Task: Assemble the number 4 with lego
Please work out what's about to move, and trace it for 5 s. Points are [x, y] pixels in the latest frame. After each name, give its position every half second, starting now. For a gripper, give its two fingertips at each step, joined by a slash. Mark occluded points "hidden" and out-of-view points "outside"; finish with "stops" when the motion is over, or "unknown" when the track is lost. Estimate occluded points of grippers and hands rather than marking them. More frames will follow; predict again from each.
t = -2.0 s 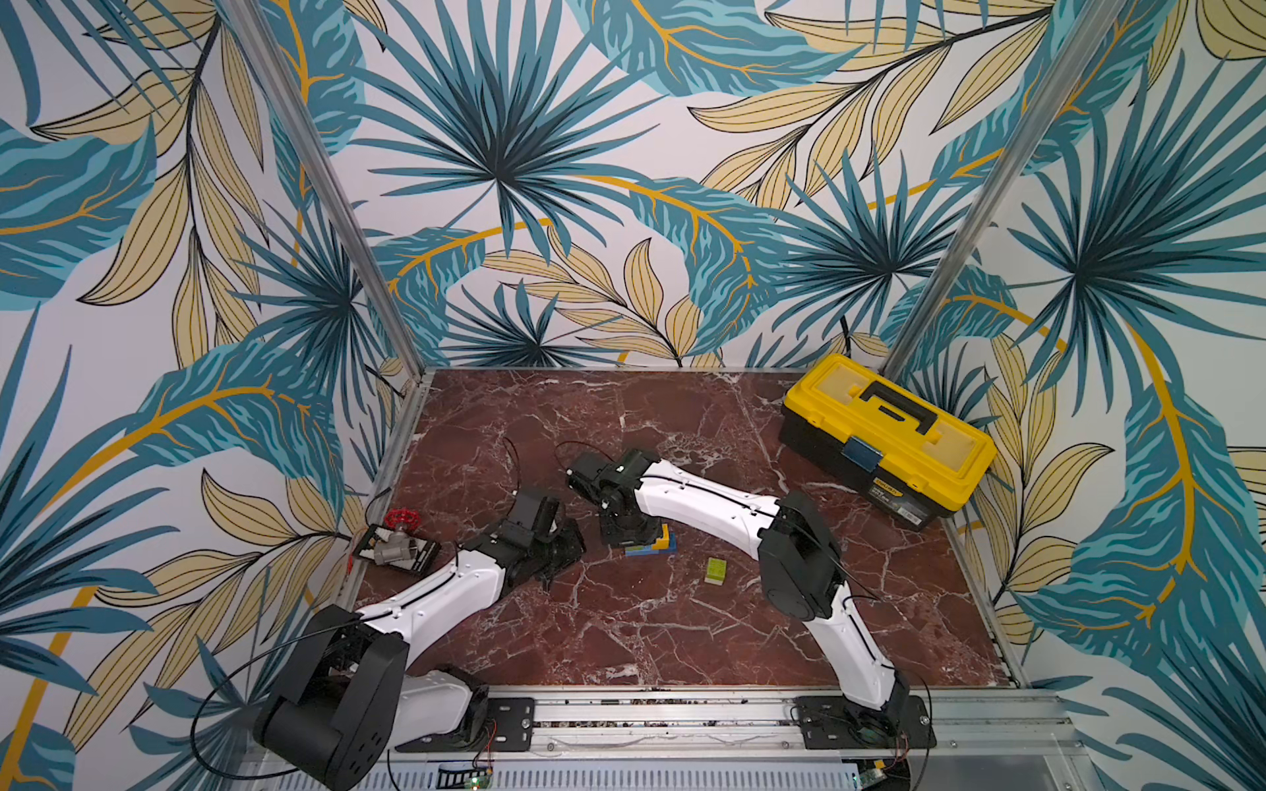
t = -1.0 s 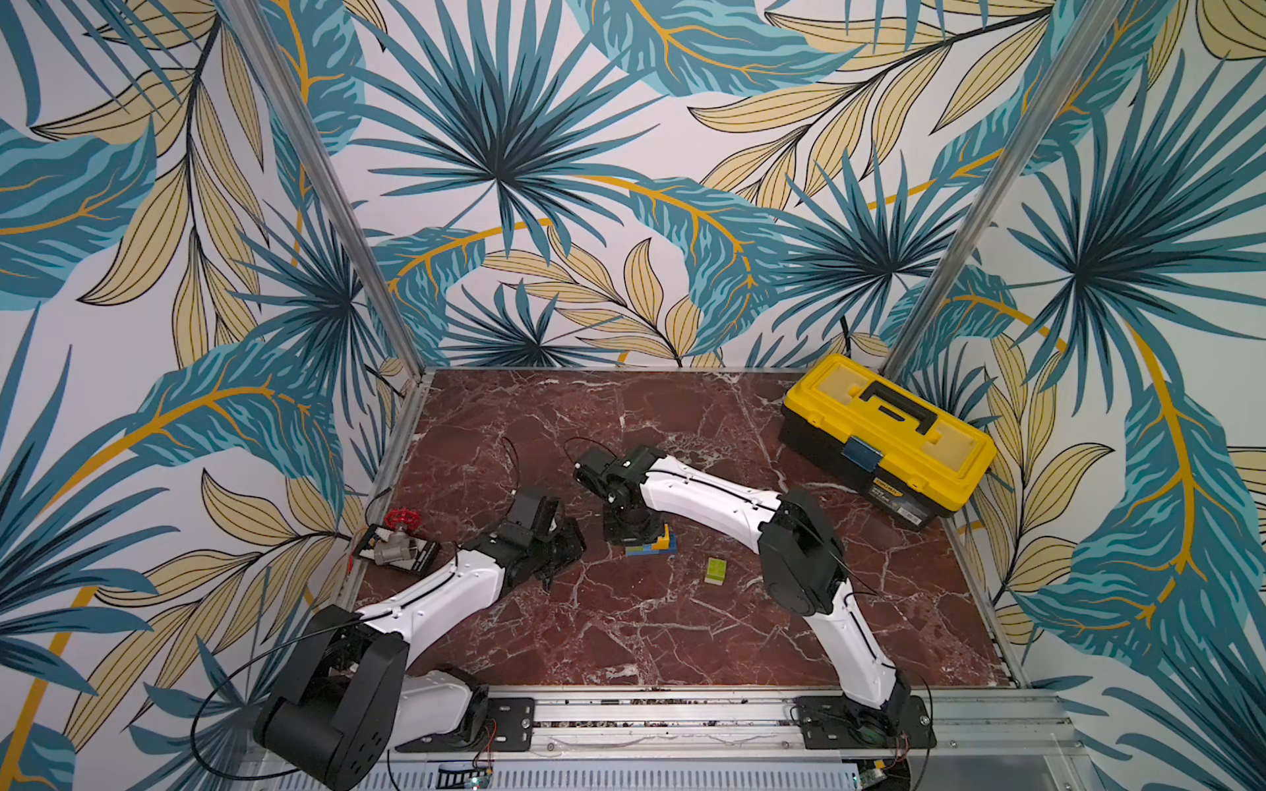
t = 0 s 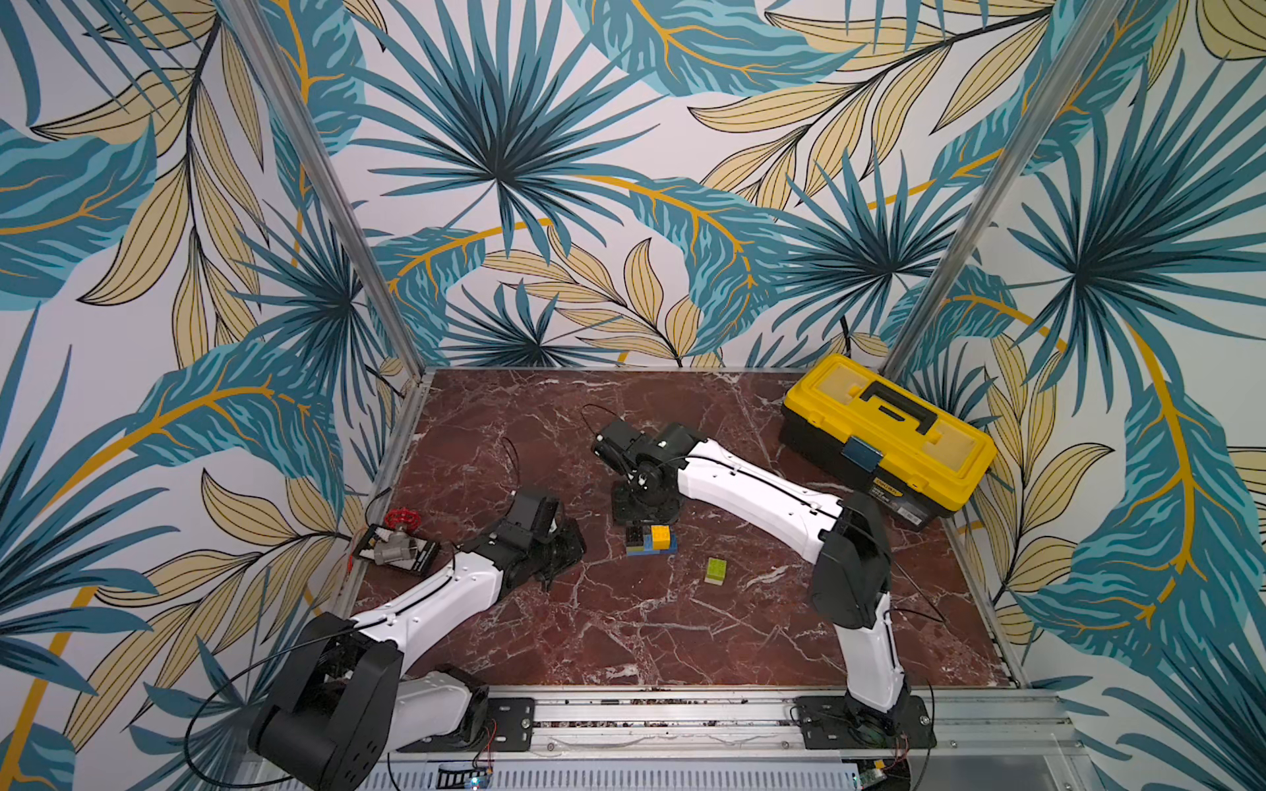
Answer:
lime green and white lego block: [716, 570] [716, 570] [716, 570] [713, 564] [707, 554] stops
left gripper: [568, 568]/[582, 542] [588, 579]/[605, 554] [589, 579]/[607, 555] [595, 580]/[613, 557] [605, 582]/[622, 558] [612, 577]/[628, 553] [606, 546]/[620, 523] [586, 546]/[598, 521] [576, 553]/[590, 527] stops
right gripper: [621, 524]/[663, 520] [694, 566]/[738, 566] [697, 568]/[736, 568] [695, 561]/[733, 561] [689, 547]/[728, 547] [680, 535]/[720, 534] [658, 530]/[697, 526] [647, 531]/[681, 525] stops

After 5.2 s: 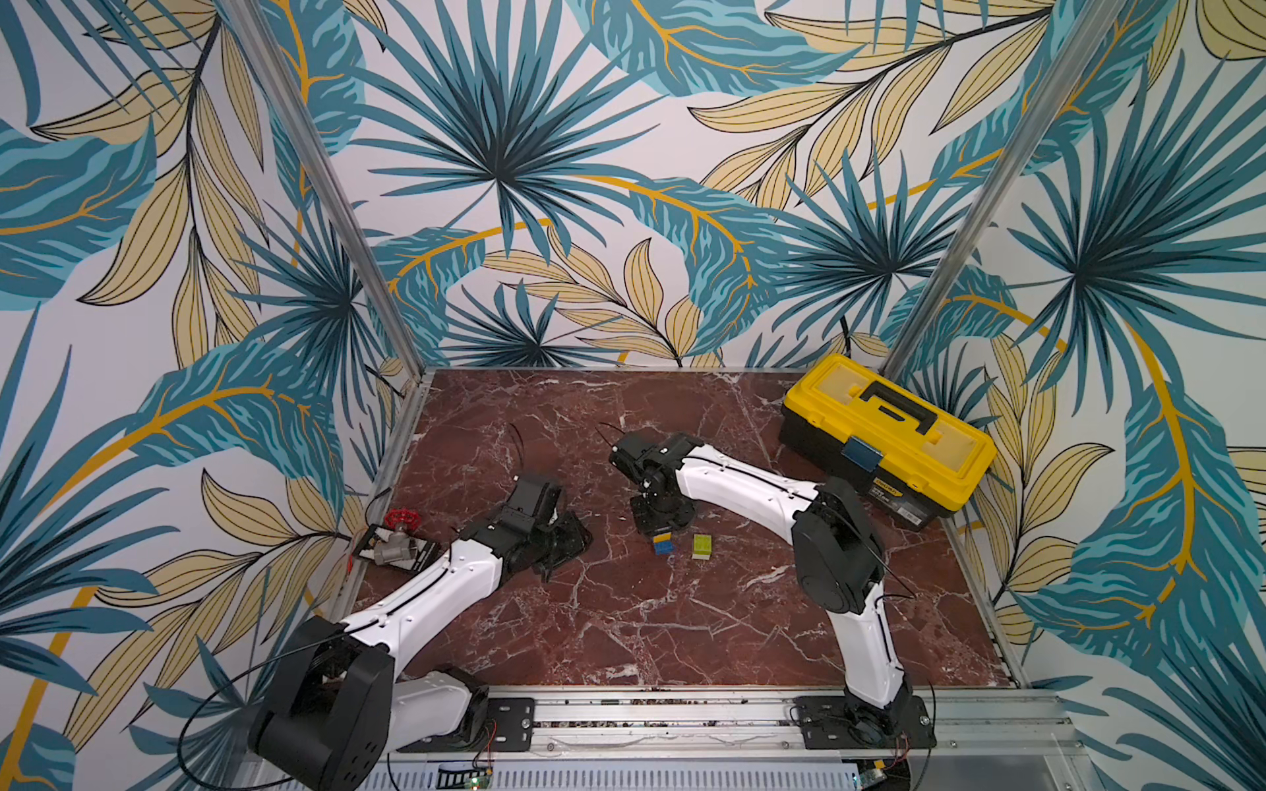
blue, yellow and black lego assembly: [661, 534] [673, 526] [708, 532] stops
left gripper: [574, 558]/[589, 532] [563, 528]/[577, 503] [584, 534]/[598, 509] [610, 546]/[626, 523] [616, 549]/[631, 525] [617, 552]/[633, 529] [615, 556]/[633, 532] stops
right gripper: [645, 532]/[677, 526] [660, 526]/[690, 524] [695, 532]/[726, 532] [699, 540]/[731, 541] [692, 539]/[726, 541] stops

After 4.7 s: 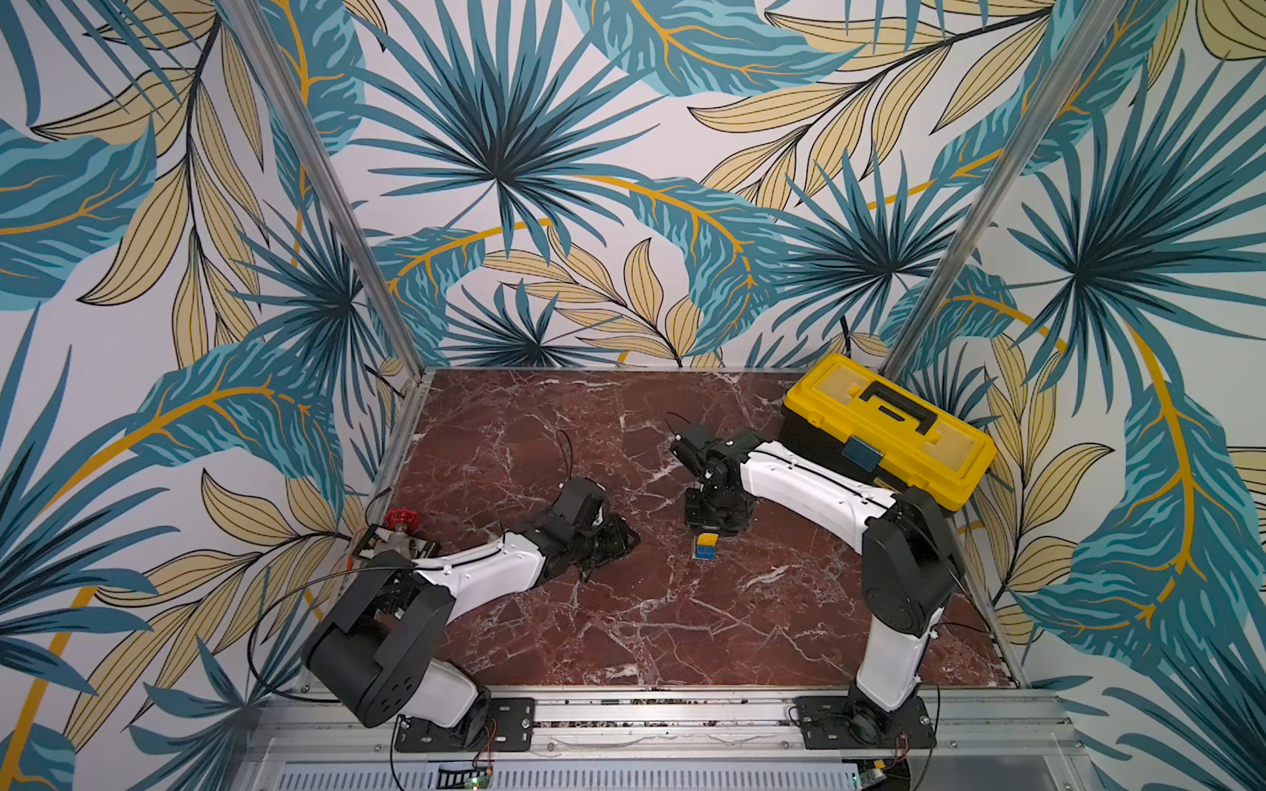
blue, yellow and black lego assembly: [706, 538] [706, 540] [705, 542] [706, 537] [705, 537] [704, 538] [714, 546] [675, 556] [660, 544] stops
lime green and white lego block: hidden hidden hidden hidden hidden hidden hidden [665, 581] [648, 567] stops
left gripper: [619, 560]/[637, 538] [617, 565]/[637, 541] [617, 566]/[637, 542] [617, 566]/[637, 543] [613, 563]/[631, 540] [599, 556]/[617, 530] [594, 556]/[609, 530] [583, 542]/[599, 516] [590, 539]/[604, 514] stops
right gripper: [690, 528]/[728, 532] [690, 531]/[726, 535] [689, 532]/[724, 536] [690, 526]/[726, 529] [689, 530]/[724, 535] [688, 536]/[722, 540] [698, 544]/[732, 544] [672, 544]/[692, 560] [659, 532]/[679, 548] stops

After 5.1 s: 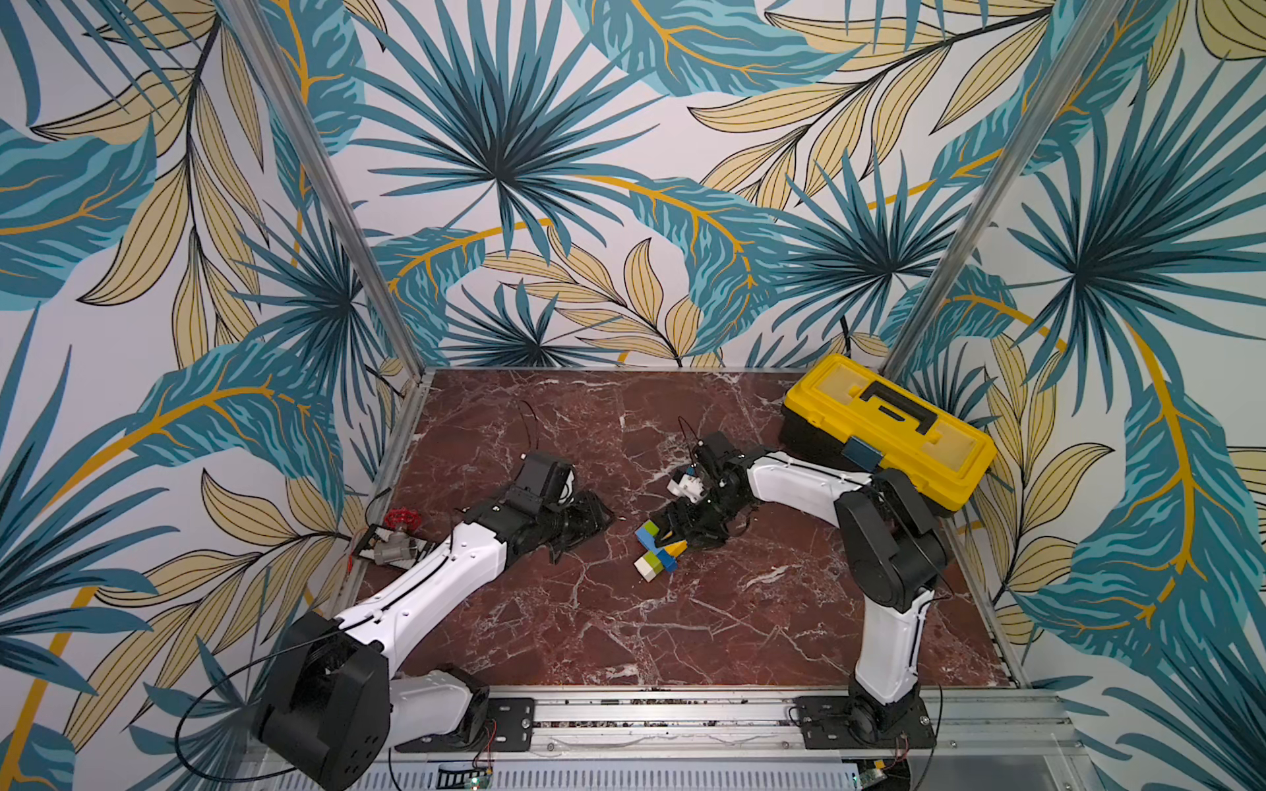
blue, yellow and black lego assembly: [663, 542] [660, 543] [657, 539] [657, 536] [658, 540] [657, 539] [650, 533] stops
left gripper: [595, 534]/[611, 512] [606, 527]/[622, 506] [609, 528]/[625, 507] [620, 542]/[634, 520] [638, 560]/[653, 533] [609, 537]/[625, 512] [595, 529]/[610, 507] [591, 533]/[607, 511] [562, 490]/[582, 475] [435, 492]/[494, 486] [427, 494]/[498, 479]
right gripper: [661, 530]/[680, 548] [659, 537]/[670, 564] [661, 535]/[667, 568] [678, 529]/[685, 562] [694, 537]/[700, 569] [675, 530]/[685, 560] [662, 515]/[678, 540] [667, 510]/[696, 522] [734, 465]/[748, 488] [797, 534]/[870, 538] [807, 500]/[880, 508]

